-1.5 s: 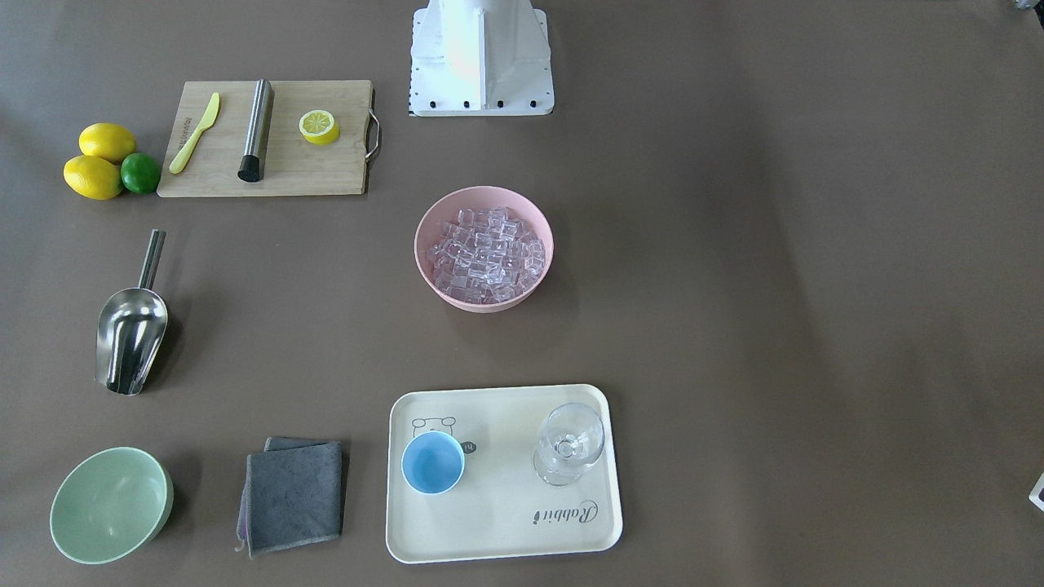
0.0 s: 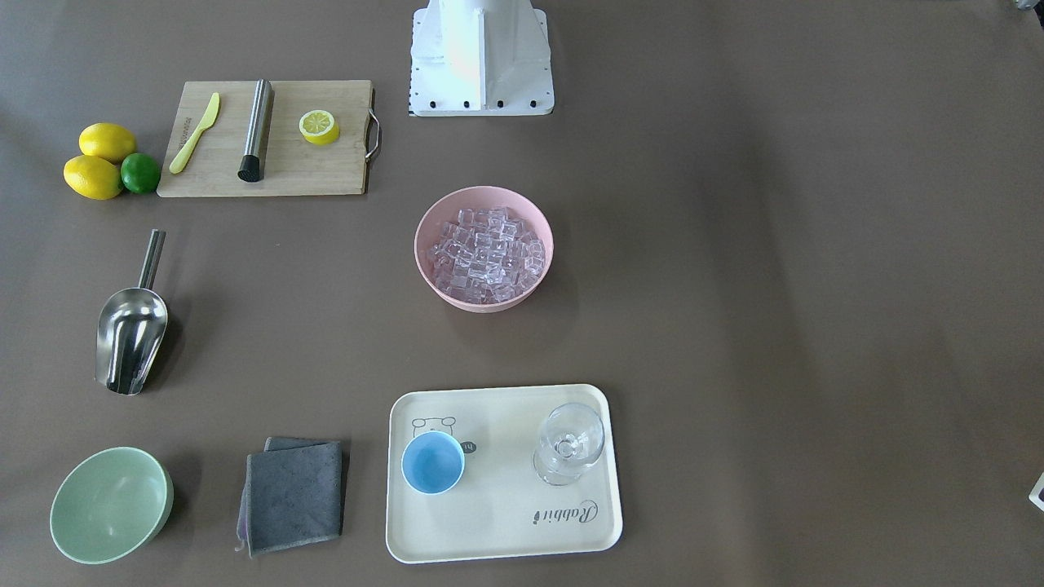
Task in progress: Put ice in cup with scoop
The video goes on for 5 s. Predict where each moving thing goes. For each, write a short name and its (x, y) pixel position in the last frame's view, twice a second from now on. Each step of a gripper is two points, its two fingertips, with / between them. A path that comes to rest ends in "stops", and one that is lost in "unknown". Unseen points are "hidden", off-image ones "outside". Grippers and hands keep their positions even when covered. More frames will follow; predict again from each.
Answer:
metal scoop: (134, 326) (134, 326) (134, 326) (134, 326) (134, 326) (134, 326) (134, 324) (135, 308) (136, 293) (142, 284) (161, 273)
robot's left gripper: outside outside/(991, 235) (947, 258)/(889, 245) (848, 268)/(796, 240) (749, 252)/(710, 213) (674, 234)/(645, 192) (603, 216)/(580, 173) (583, 212)/(561, 168) (585, 236)/(560, 192) (582, 269)/(563, 224) (572, 288)/(561, 241)
robot's right gripper: outside outside outside (67, 248)/(7, 247) (142, 252)/(82, 253) (181, 247)/(122, 250) (189, 259)/(134, 261) (176, 264)/(162, 264) (169, 233)/(155, 235) (158, 224)/(143, 229) (149, 222)/(134, 230)

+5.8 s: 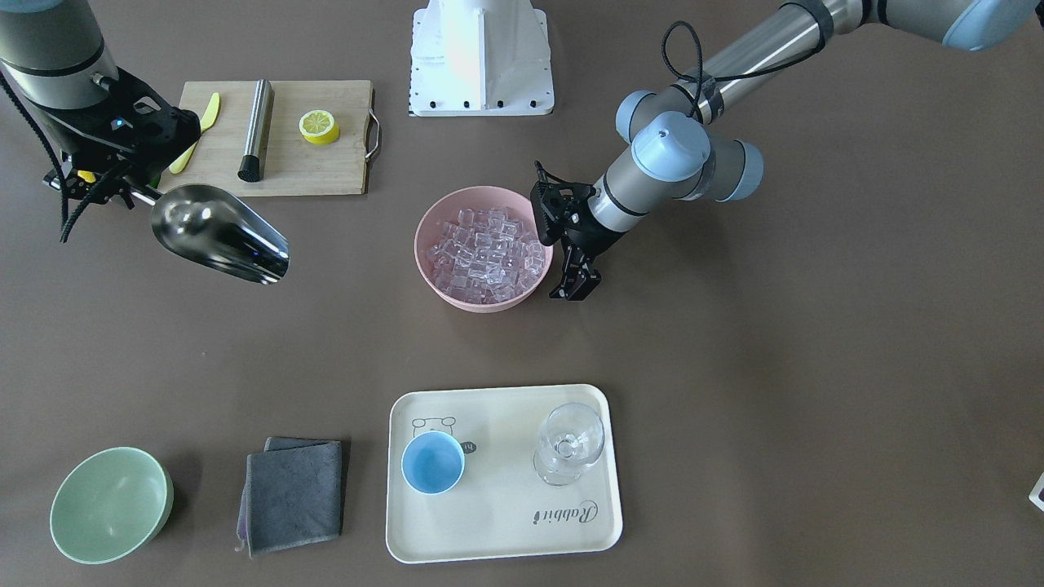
metal scoop: (207, 228) (271, 218) (330, 210) (357, 220) (385, 231) (410, 236) (433, 236) (450, 237) stops
robot's left gripper: (554, 299)/(544, 252) (565, 293)/(556, 245) (580, 293)/(572, 246) (580, 301)/(574, 255) (572, 301)/(559, 252) (552, 293)/(541, 244) (545, 290)/(535, 241) stops
robot's right gripper: (143, 194)/(131, 205) (176, 175)/(168, 187) (251, 190)/(246, 204) (300, 201)/(298, 215) (316, 212)/(314, 226) (334, 209)/(332, 223) (359, 207)/(357, 220) (387, 218)/(385, 230) (394, 221)/(391, 233) (393, 223)/(390, 234) (382, 221)/(378, 232)

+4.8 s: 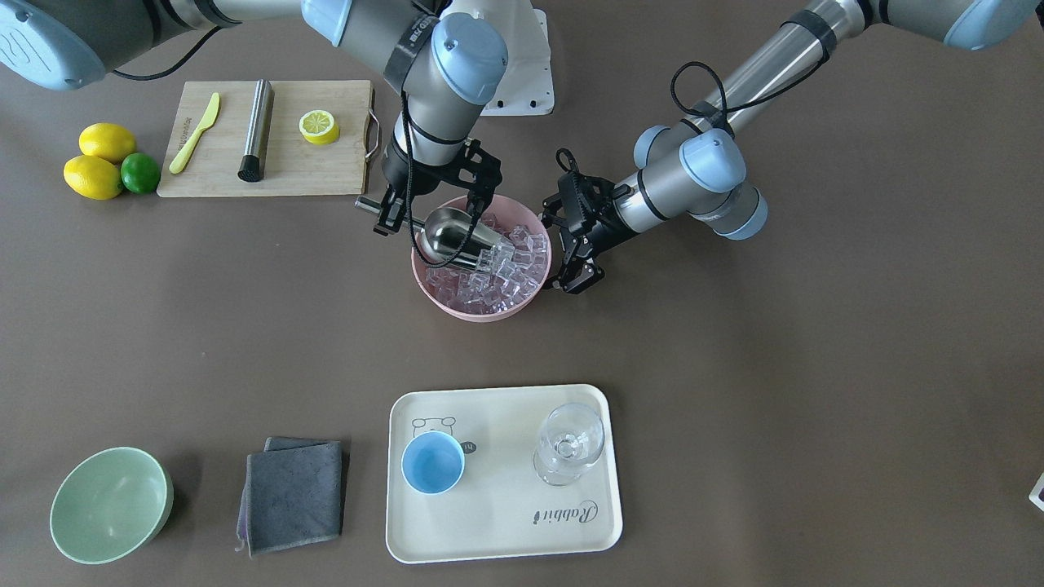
metal scoop: (454, 240) (457, 241) (460, 243) (458, 235) (455, 227) (397, 272) (345, 316) (353, 338) (362, 361) (371, 383) (382, 397)
clear ice cubes: (496, 261) (494, 261) (493, 261) (489, 253) (485, 243) (418, 290) (360, 336) (367, 361) (374, 387) (384, 412) (406, 434)
robot's left gripper: (540, 289)/(530, 240) (540, 289)/(530, 240) (540, 288)/(530, 239) (541, 288)/(530, 239) (540, 287)/(530, 238) (541, 285)/(530, 236) (559, 274)/(547, 225) (590, 261)/(573, 211) (646, 274)/(616, 226) (720, 299)/(677, 258) (861, 317)/(801, 284)
robot's right gripper: (386, 221)/(382, 232) (384, 223)/(378, 233) (396, 229)/(390, 238) (398, 223)/(391, 232) (399, 211)/(391, 220) (349, 230)/(337, 239) (313, 271)/(300, 281) (305, 303)/(290, 311) (319, 303)/(304, 311) (327, 292)/(311, 300) (337, 301)/(322, 310)

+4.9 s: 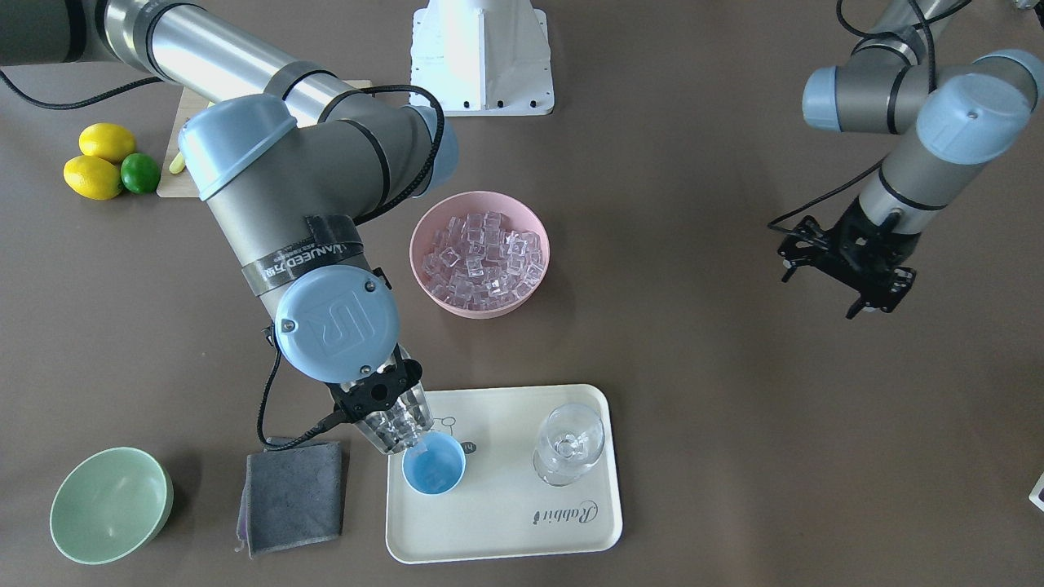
metal scoop: (383, 396) (373, 403) (364, 410) (240, 364) (98, 310) (99, 315) (101, 321) (104, 324) stops
clear ice cubes: (405, 432) (422, 455) (440, 478) stops
robot's left gripper: (841, 317)/(783, 283) (1024, 275)/(956, 260) outside/(1037, 233) outside outside stops
robot's right gripper: (336, 300)/(321, 309) (347, 307)/(332, 316) (325, 310)/(309, 319) (216, 277)/(197, 285) (114, 225)/(94, 228) (92, 238)/(75, 238) (116, 260)/(102, 260) (142, 258)/(128, 258) (151, 257)/(132, 257) (160, 260)/(100, 261) (40, 275)/outside

